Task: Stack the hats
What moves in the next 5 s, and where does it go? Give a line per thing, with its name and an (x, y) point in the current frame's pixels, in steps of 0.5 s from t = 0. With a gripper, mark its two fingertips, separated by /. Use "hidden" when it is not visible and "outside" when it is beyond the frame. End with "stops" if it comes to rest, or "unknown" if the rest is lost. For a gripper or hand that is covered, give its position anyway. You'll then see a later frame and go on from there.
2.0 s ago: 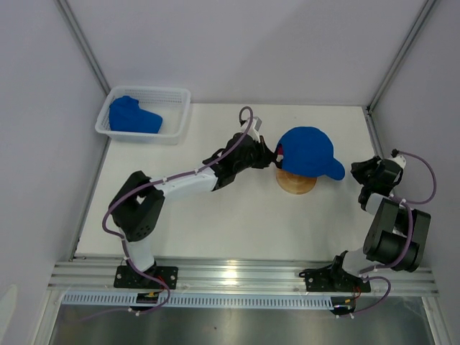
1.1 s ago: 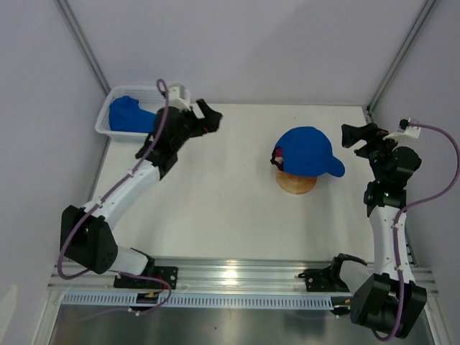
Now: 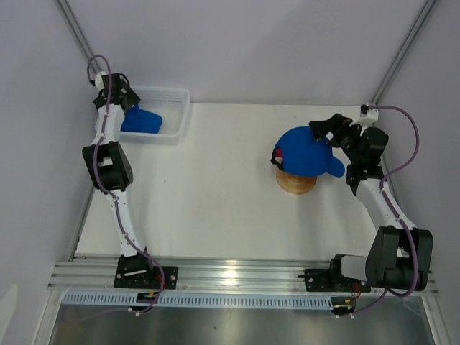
floppy blue cap: (134, 116) (139, 117) (142, 117) (153, 71) (205, 84) (223, 102) (235, 93) (229, 104) (210, 135) (213, 131) (257, 123)
robot's left gripper: (116, 116)/(132, 103) (128, 127)/(137, 111) (138, 119)/(138, 119) (138, 65)/(138, 65) (203, 83)/(203, 83) (210, 100)/(210, 100) (221, 111)/(221, 111) (163, 117)/(181, 110) (136, 124)/(164, 115) (130, 125)/(158, 115) (136, 129)/(162, 119)
robot's right gripper: (311, 122)/(329, 126) (306, 116)/(323, 120) (305, 114)/(323, 118) (272, 114)/(286, 115) (247, 119)/(254, 117) (247, 123)/(253, 126) (247, 124)/(247, 124) (246, 107)/(246, 107) (223, 143)/(223, 143) (220, 133)/(220, 133) (287, 114)/(287, 114)

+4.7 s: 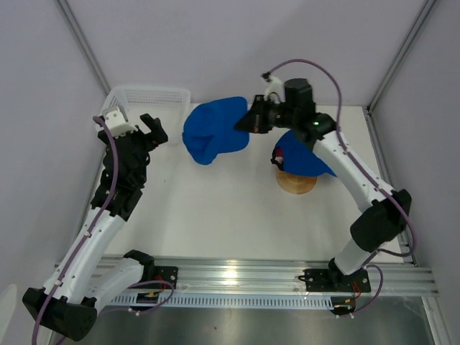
floppy blue cap: (215, 129) (294, 117) (298, 139) (309, 143) (311, 144) (312, 144) (313, 140) (310, 141) (310, 140) (302, 143) (272, 158)
pink cap: (301, 155) (301, 155) hidden hidden hidden (294, 147) (295, 142) (295, 141) (296, 141) (289, 146) (260, 163)
round wooden hat stand: (296, 177) (296, 177) (296, 177) (297, 176) (296, 172) (296, 169) (298, 165) (298, 165) (298, 164) (292, 167) (265, 181)
robot's left gripper: (129, 129)/(156, 119) (142, 129)/(168, 121) (146, 128)/(172, 120) (152, 128)/(177, 120) (162, 126)/(185, 119) (207, 135)/(229, 136) (237, 146)/(258, 152) (250, 153)/(270, 159) (270, 162)/(276, 164) (279, 149)/(284, 151) (251, 144)/(257, 146)
robot's right gripper: (236, 126)/(236, 126) (313, 122)/(313, 122) (320, 141)/(320, 141) (340, 142)/(340, 142) (342, 139)/(342, 139) (341, 140)/(341, 140) (339, 142)/(339, 142) (349, 134)/(364, 147) (325, 120)/(345, 128) (309, 117)/(327, 127) (275, 130)/(291, 142)

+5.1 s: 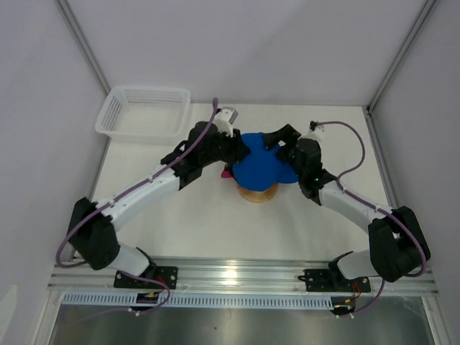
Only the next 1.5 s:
floppy blue cap: (264, 162) (246, 180) stops
pink cap: (252, 167) (235, 186) stops
round wooden hat stand: (257, 185) (243, 203) stops
robot's left gripper: (243, 148)/(249, 150) (189, 152)/(204, 154) (174, 161)/(198, 164) (145, 174)/(170, 171)
robot's right gripper: (265, 135)/(281, 147) (246, 150)/(267, 159) (321, 120)/(344, 128) (317, 147)/(341, 154)

